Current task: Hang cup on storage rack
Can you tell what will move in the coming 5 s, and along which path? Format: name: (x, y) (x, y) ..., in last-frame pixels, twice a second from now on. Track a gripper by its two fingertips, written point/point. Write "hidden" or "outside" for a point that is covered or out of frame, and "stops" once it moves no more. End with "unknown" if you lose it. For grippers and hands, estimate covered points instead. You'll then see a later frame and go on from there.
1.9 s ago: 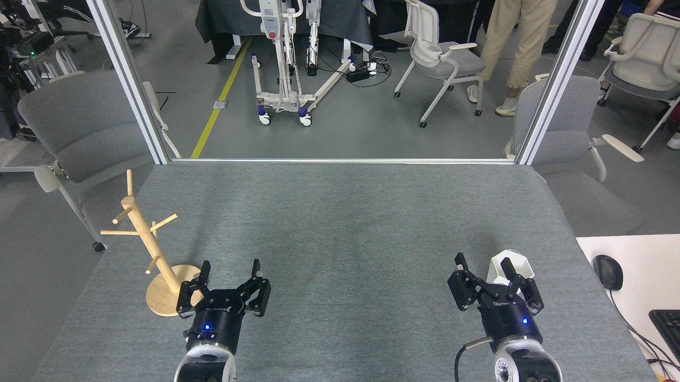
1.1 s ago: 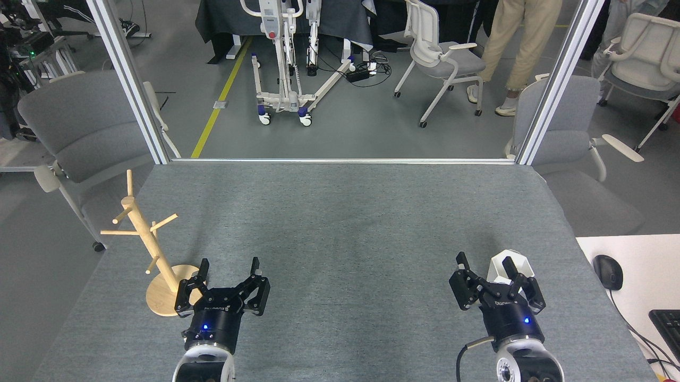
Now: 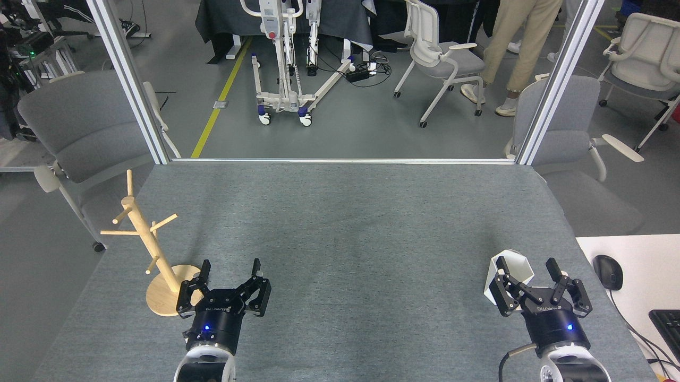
robot's right gripper: (545, 262)/(499, 263) (554, 288)/(511, 288) (554, 289)/(511, 291) (545, 291)/(504, 293) (542, 285)/(501, 286) (535, 277)/(494, 280) (531, 276)/(491, 279) (530, 277)/(491, 279) (528, 272)/(489, 274) stops

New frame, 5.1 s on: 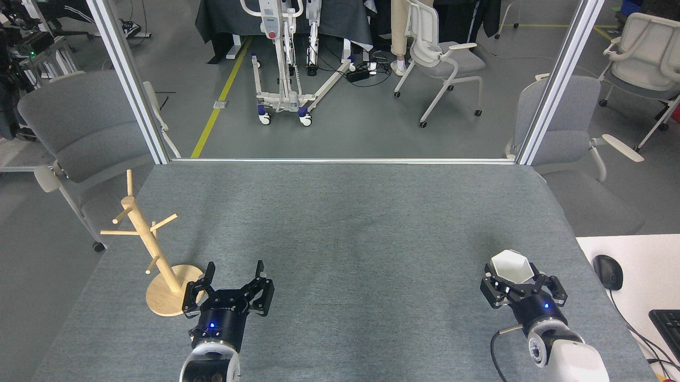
white hexagonal cup: (508, 277) (508, 277) (506, 275) (508, 271) (526, 222) (486, 190) (434, 185) (407, 208) (386, 224) (373, 235) (374, 244)
robot's left gripper: (208, 261)/(252, 258) (207, 259)/(252, 256) (207, 258)/(252, 255) (208, 258)/(253, 255) (221, 257)/(266, 257) (307, 263)/(350, 283) (345, 237)/(384, 264) (356, 227)/(393, 255) (367, 232)/(403, 262) (364, 228)/(401, 254) (383, 246)/(383, 246)
robot's right gripper: (526, 266)/(488, 269) (525, 267)/(487, 269) (508, 264)/(494, 265) (511, 257)/(501, 257) (530, 205)/(527, 206) (483, 171)/(483, 171) (436, 168)/(436, 168) (406, 195)/(406, 195) (385, 212)/(385, 212) (371, 223)/(371, 223) (371, 234)/(371, 234)

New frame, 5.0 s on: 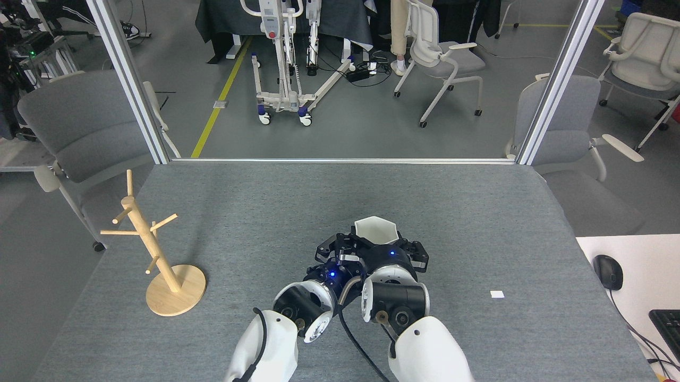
white hexagonal cup: (374, 244) (371, 243) (367, 244) (369, 246) (378, 252) (365, 260) (282, 284) (135, 292) (60, 281) (71, 262) (89, 249)
robot's left gripper: (383, 246)/(383, 246) (380, 247)/(380, 247) (377, 255)/(377, 255) (378, 258)/(378, 258) (379, 263)/(379, 263) (378, 263)/(378, 263) (293, 290)/(293, 290) (147, 288)/(147, 288) (39, 277)/(39, 277) (83, 263)/(83, 263) (90, 249)/(90, 249)
robot's right gripper: (371, 234)/(371, 234) (377, 233)/(360, 232) (390, 230)/(343, 229) (387, 227)/(340, 227) (400, 190)/(350, 188) (515, 155)/(471, 143) (545, 241)/(502, 242) (528, 273)/(485, 276) (526, 270)/(484, 273) (526, 264)/(483, 266) (526, 264)/(483, 265)

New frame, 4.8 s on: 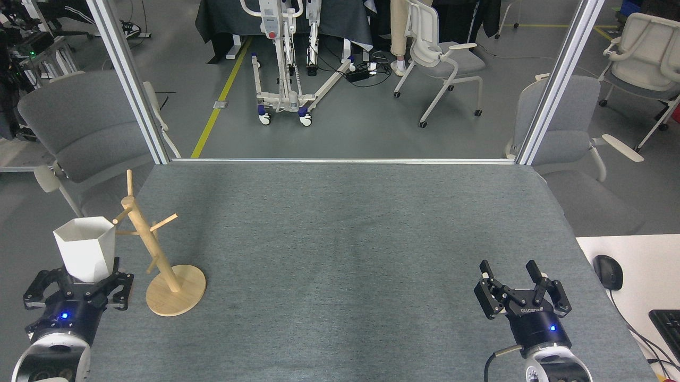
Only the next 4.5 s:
white hexagonal cup: (86, 248) (95, 249) (106, 251) (108, 262) (115, 262) (123, 261) stops
robot's left gripper: (90, 250)/(90, 250) (100, 251)/(100, 251) (83, 253)/(129, 257) (78, 261)/(130, 264) (80, 265)/(132, 268) (104, 291)/(152, 294) (228, 262)/(269, 268) (257, 246)/(301, 254) (253, 251)/(298, 260) (246, 254)/(290, 257)

